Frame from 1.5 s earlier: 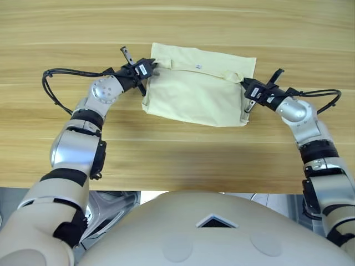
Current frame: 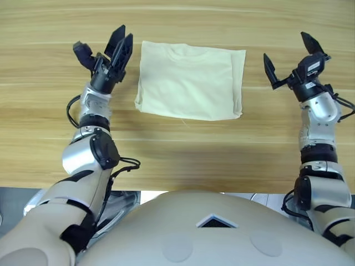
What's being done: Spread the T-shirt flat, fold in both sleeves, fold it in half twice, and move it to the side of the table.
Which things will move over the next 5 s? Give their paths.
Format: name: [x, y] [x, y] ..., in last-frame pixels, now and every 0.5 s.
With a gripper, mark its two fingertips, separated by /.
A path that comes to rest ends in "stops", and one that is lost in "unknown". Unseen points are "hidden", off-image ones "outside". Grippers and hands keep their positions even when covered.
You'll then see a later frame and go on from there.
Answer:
pale yellow T-shirt: [190, 81] [190, 83] [190, 84] [206, 108] [220, 109] [226, 110] [226, 110] [223, 108] [217, 107] [211, 107] [204, 106]
left gripper: [124, 25]/[131, 34] [138, 36]/[144, 42] [153, 48]/[156, 50] [164, 53]/[165, 55] [166, 55]/[168, 57] [168, 57]/[170, 59] [168, 58]/[170, 60] [168, 60]/[170, 62] [166, 71]/[167, 73] [163, 86]/[163, 88] [160, 97]/[160, 99]
right gripper: [265, 53]/[302, 32] [234, 77]/[256, 64] [203, 101]/[210, 96] [216, 134]/[217, 132] [262, 95]/[264, 93] [300, 103]/[302, 101] [291, 123]/[293, 121] [272, 106]/[274, 104] [264, 90]/[265, 88] [254, 86]/[256, 84] [243, 81]/[245, 79]

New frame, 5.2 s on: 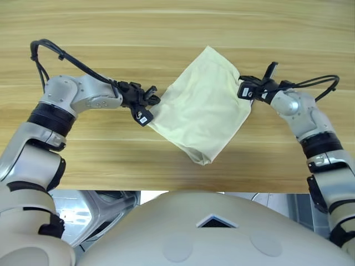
pale yellow T-shirt: [201, 105] [192, 102] [190, 104] [191, 106] [192, 105] [191, 108] [192, 116] [195, 118] [198, 116] stops
left gripper: [160, 99]/[160, 101] [158, 109]/[158, 112] [158, 129]/[158, 131] [160, 133]/[160, 134] [165, 109]/[165, 111] [160, 103]/[160, 105] [153, 105]/[153, 107] [154, 104]/[152, 109] [148, 103]/[145, 116] [140, 118]/[134, 138] [150, 137]/[143, 156]
right gripper: [239, 79]/[240, 76] [214, 64]/[214, 62] [210, 59]/[210, 57] [235, 32]/[236, 30] [224, 76]/[225, 74] [217, 116]/[218, 115] [219, 133]/[219, 132] [223, 132]/[224, 129] [250, 117]/[256, 104] [272, 128]/[282, 104] [249, 167]/[253, 146]

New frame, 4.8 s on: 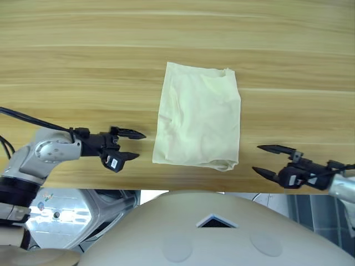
pale yellow T-shirt: [198, 116] [198, 116] [198, 116] [198, 116] [198, 117] [198, 123] [197, 131] [197, 128] [196, 120] [196, 116] [197, 113]
left gripper: [146, 137]/[140, 155] [155, 137]/[148, 157] [164, 137]/[157, 158] [171, 140]/[164, 159] [167, 149]/[163, 157] [162, 156]/[160, 159] [157, 161]/[155, 164] [154, 150]/[151, 154] [158, 116]/[155, 121] [164, 92]/[162, 98] [167, 85]/[167, 92]
right gripper: [252, 167]/[257, 146] [244, 167]/[247, 145] [237, 166]/[237, 144] [230, 165]/[229, 145] [231, 161]/[228, 152] [236, 164]/[232, 158] [245, 167]/[240, 159] [247, 154]/[242, 145] [246, 139]/[243, 130] [240, 123]/[239, 114] [236, 115]/[238, 106]

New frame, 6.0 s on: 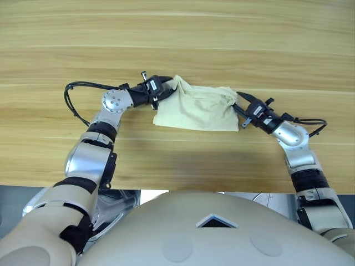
pale yellow T-shirt: [197, 106] [197, 102] [198, 100] [198, 100] [198, 99] [237, 90] [294, 82] [301, 93] [306, 104] stops
left gripper: [173, 78]/[176, 89] [162, 69]/[175, 83] [158, 65]/[176, 79] [120, 36]/[126, 42] [126, 33]/[129, 36] [131, 39]/[133, 41] [118, 42]/[120, 44] [108, 44]/[110, 46] [107, 45]/[110, 47] [109, 47]/[111, 49] [111, 49]/[113, 51]
right gripper: [231, 104]/[237, 92] [229, 96]/[249, 78] [239, 81]/[261, 71] [280, 47]/[307, 39] [212, 74]/[219, 65] [239, 75]/[240, 73] [309, 71]/[311, 69] [324, 79]/[326, 78] [326, 59]/[329, 57] [285, 23]/[288, 21] [231, 35]/[233, 33]

